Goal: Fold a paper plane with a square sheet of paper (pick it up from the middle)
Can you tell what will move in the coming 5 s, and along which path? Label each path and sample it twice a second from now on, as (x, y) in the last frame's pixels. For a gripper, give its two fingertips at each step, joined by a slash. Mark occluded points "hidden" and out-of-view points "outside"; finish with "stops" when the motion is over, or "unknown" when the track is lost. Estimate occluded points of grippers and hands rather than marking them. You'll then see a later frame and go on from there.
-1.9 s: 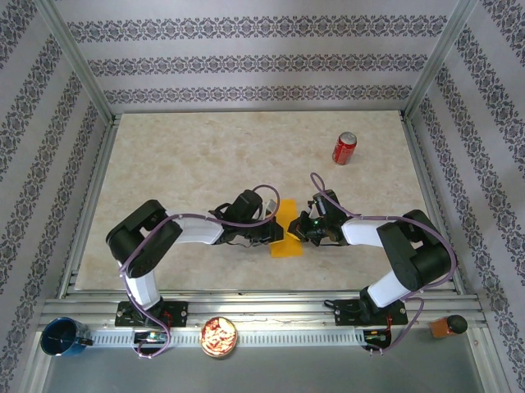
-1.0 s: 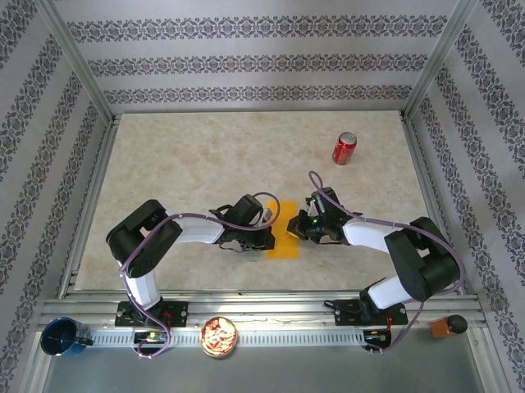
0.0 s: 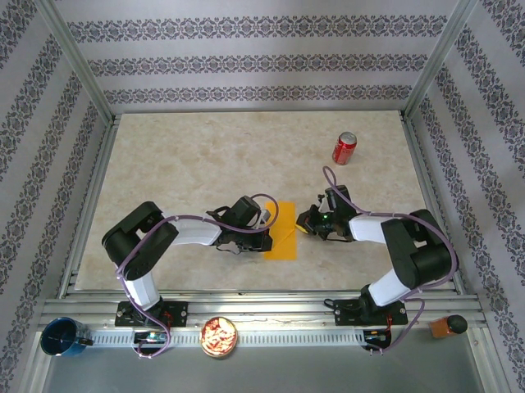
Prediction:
robot's left gripper: (270, 248)/(270, 248) (270, 248)/(270, 248) (269, 250)/(269, 250) (282, 240)/(282, 240) (282, 240)/(283, 240) (273, 246)/(273, 246) (259, 255)/(259, 255) (279, 235)/(279, 235) (274, 243)/(274, 243) stops
robot's right gripper: (295, 223)/(296, 224) (281, 232)/(281, 233) (283, 231)/(284, 232) (283, 231)/(284, 231) (285, 230)/(285, 230) (284, 231)/(285, 231) (284, 231)/(285, 231) (284, 231)/(285, 231) (286, 231)/(286, 231) (281, 236)/(282, 237) (288, 233)/(289, 233)

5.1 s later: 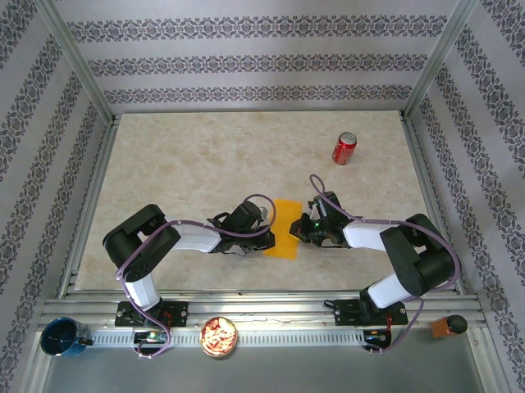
robot's right gripper: (289, 232)/(289, 232) (280, 240)/(280, 240) (287, 229)/(288, 230) (286, 229)/(287, 230) (293, 214)/(296, 217) (288, 230)/(295, 235) (288, 245)/(295, 249) (286, 252)/(293, 256) (282, 248)/(289, 252) (286, 252)/(294, 256) (284, 252)/(292, 257)

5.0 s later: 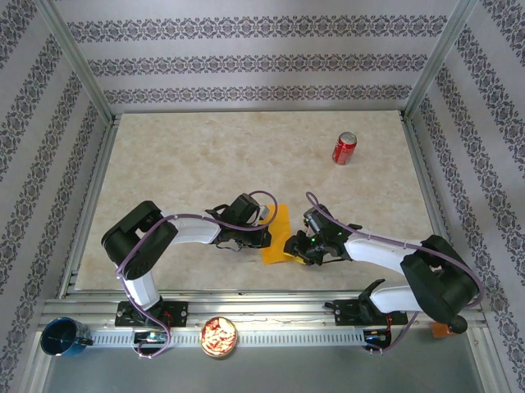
orange folded paper: (276, 233) (276, 233) (276, 233) (278, 231) (292, 221) (314, 212) (297, 224) (281, 233) (281, 233) (279, 234) (275, 234)
robot's left gripper: (270, 244)/(270, 244) (270, 244)/(270, 244) (271, 244)/(271, 244) (270, 244)/(271, 243) (248, 221)/(261, 222) (225, 227)/(240, 227) (218, 216)/(234, 213) (212, 215)/(228, 212) (220, 224)/(234, 219) (223, 221)/(235, 214) (226, 220)/(238, 212)
robot's right gripper: (284, 252)/(292, 257) (280, 238)/(287, 243) (279, 230)/(285, 235) (282, 231)/(283, 232) (292, 210)/(292, 210) (310, 198)/(311, 198) (293, 218)/(294, 217) (261, 233)/(272, 229) (283, 228)/(289, 230) (277, 229)/(281, 231) (275, 229)/(278, 231)

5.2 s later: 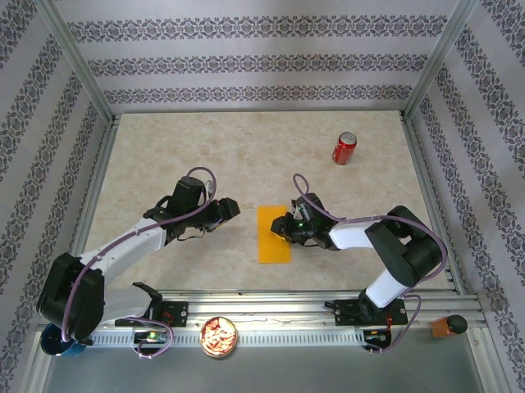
robot's left gripper: (228, 219)/(239, 211) (232, 221)/(244, 214) (234, 221)/(246, 214) (246, 230)/(257, 226) (253, 231)/(264, 227) (256, 229)/(267, 224) (255, 223)/(267, 218) (252, 229)/(263, 224) (257, 236)/(268, 230) stops
robot's right gripper: (271, 229)/(275, 232) (276, 223)/(281, 226) (275, 229)/(279, 231) (276, 229)/(280, 231) (280, 227)/(283, 229) (282, 236)/(286, 238) (285, 236)/(288, 238) (285, 234)/(288, 236) (287, 235)/(290, 237) stops

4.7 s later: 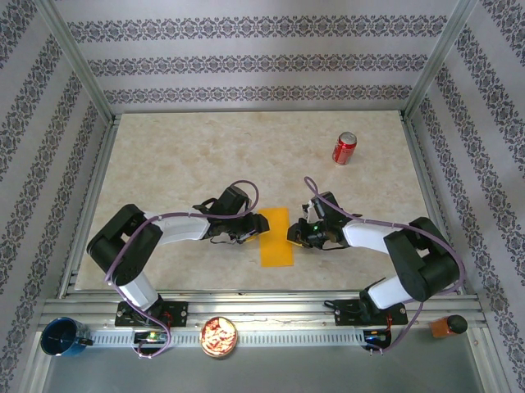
robot's left gripper: (256, 236)/(268, 230) (258, 239)/(268, 234) (262, 237)/(270, 233) (262, 237)/(270, 233) (265, 231)/(274, 226) (265, 230)/(270, 227) (261, 226)/(262, 225) stops
robot's right gripper: (287, 238)/(290, 240) (287, 239)/(290, 240) (287, 239)/(290, 241) (287, 239)/(290, 240) (287, 239)/(290, 241) (287, 238)/(290, 240) (282, 226)/(288, 227) (264, 259)/(271, 247) (259, 258)/(267, 244) (261, 255)/(267, 243) (264, 251)/(268, 245)

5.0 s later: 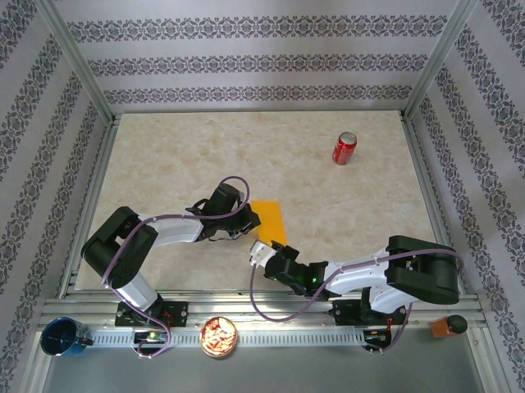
robot's left gripper: (260, 224)/(260, 223) (260, 224)/(260, 223) (252, 227)/(261, 221) (259, 199)/(265, 196) (260, 214)/(265, 213) stops
robot's right gripper: (264, 251)/(268, 245) (266, 248)/(267, 247) (266, 246)/(266, 246) (264, 249)/(264, 248) (261, 252)/(262, 252) (263, 245)/(264, 245) (267, 242)/(267, 241) stops

